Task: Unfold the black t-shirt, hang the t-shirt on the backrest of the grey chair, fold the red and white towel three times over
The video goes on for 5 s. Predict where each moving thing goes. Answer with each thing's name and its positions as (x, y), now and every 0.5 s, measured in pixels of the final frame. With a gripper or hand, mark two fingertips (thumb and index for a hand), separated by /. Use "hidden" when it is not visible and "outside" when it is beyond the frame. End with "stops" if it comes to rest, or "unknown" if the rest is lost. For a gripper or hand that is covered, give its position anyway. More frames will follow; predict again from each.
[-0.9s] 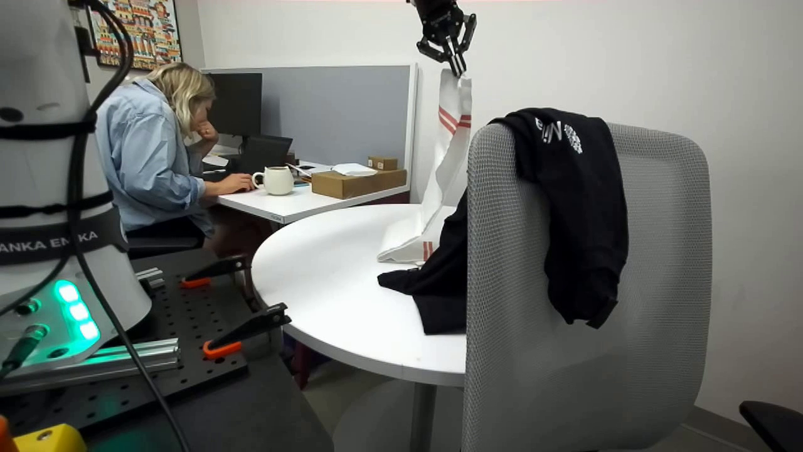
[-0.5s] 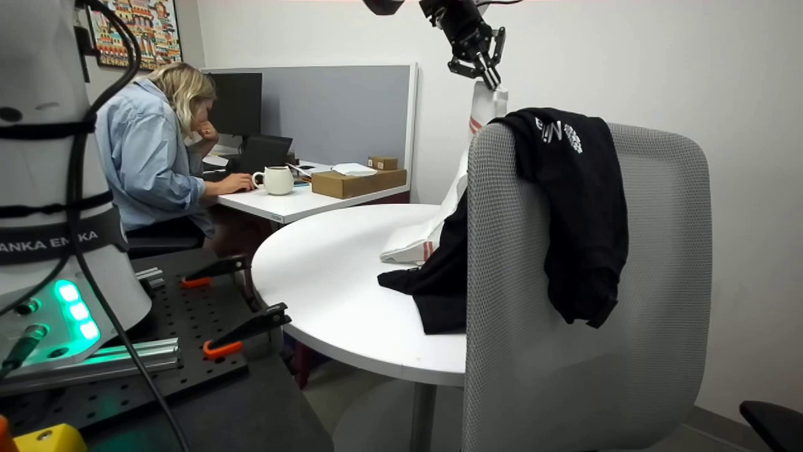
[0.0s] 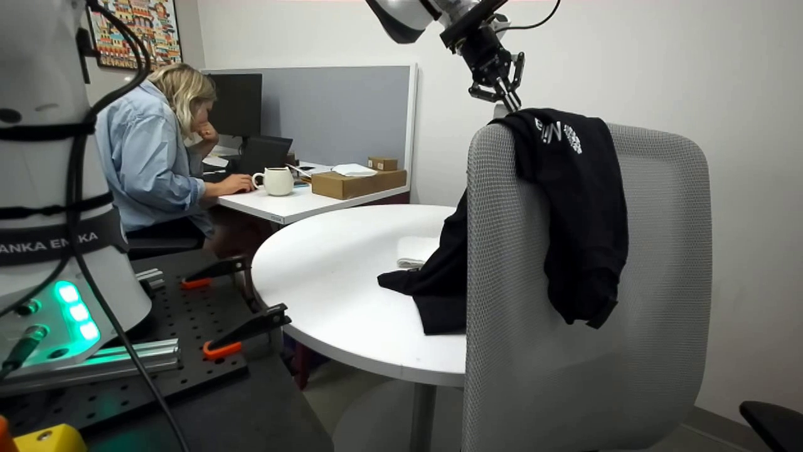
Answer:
white towel with red stripes: (472, 211) (451, 234) (423, 242) (403, 242) (398, 240) (407, 235) (420, 236) (425, 235) (431, 238) (433, 252) (433, 252)
human hand on the left: (199, 128)/(197, 123) (199, 128)/(197, 123) (199, 128)/(197, 123) (199, 128)/(197, 123) (199, 127)/(197, 122) (199, 123)/(199, 118) (201, 112)/(209, 109) (196, 112)/(202, 104) stops
gripper: (518, 109)/(517, 110) (482, 167)/(481, 168) (399, 198)/(398, 199) (360, 198)/(359, 198) (356, 191)/(356, 191) (394, 181)/(393, 181) (426, 180)/(425, 180) (435, 187)/(435, 187) (449, 191)/(448, 191) (465, 189)/(449, 190) (478, 176)/(451, 171)

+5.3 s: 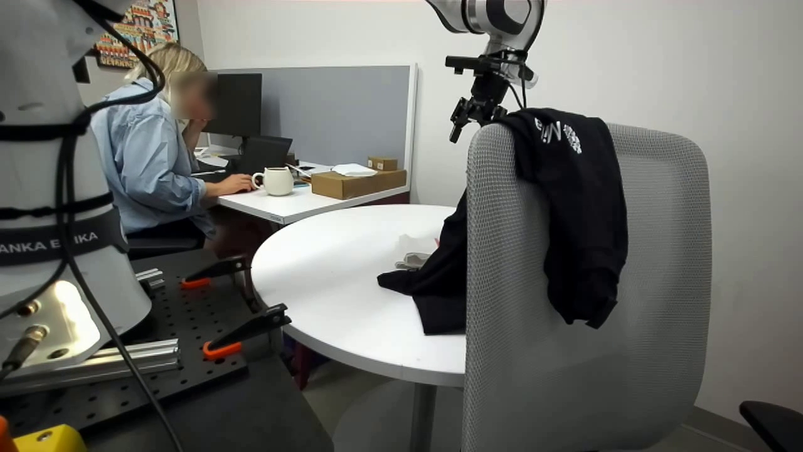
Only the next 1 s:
human hand on the left: (196, 112)/(202, 104) (197, 114)/(204, 107) (211, 134)/(218, 137)
gripper: (476, 152)/(453, 144) (453, 129)/(430, 121) (430, 122)/(405, 116)

